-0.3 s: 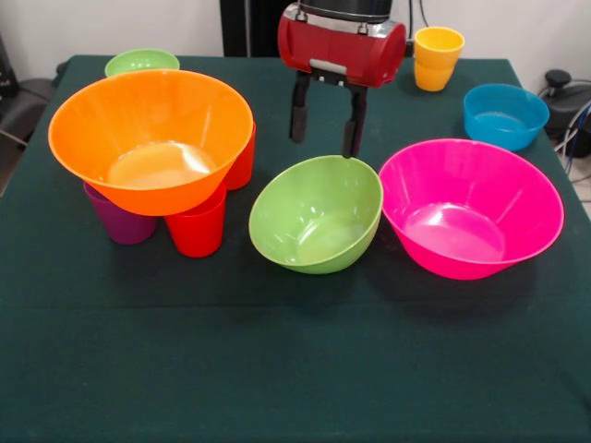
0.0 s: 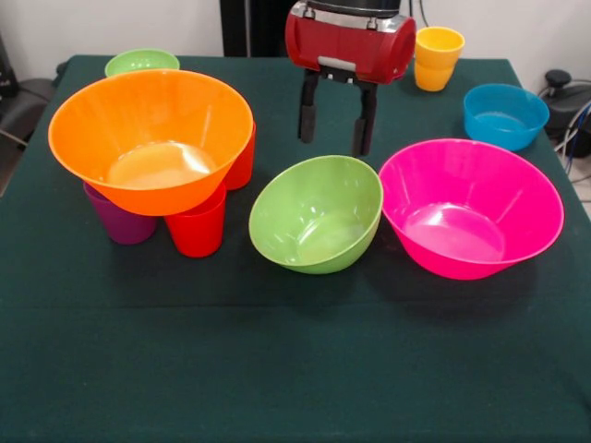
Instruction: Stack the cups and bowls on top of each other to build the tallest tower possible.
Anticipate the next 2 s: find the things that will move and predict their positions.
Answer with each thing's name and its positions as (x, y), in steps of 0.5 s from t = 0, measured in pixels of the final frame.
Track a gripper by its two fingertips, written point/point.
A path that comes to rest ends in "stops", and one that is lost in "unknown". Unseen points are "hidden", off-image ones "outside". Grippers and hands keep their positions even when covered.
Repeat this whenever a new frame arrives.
gripper: (352, 154)/(313, 143) (365, 153)/(325, 143) (378, 180)/(335, 171) (390, 232)/(349, 222) (390, 246)/(352, 236)

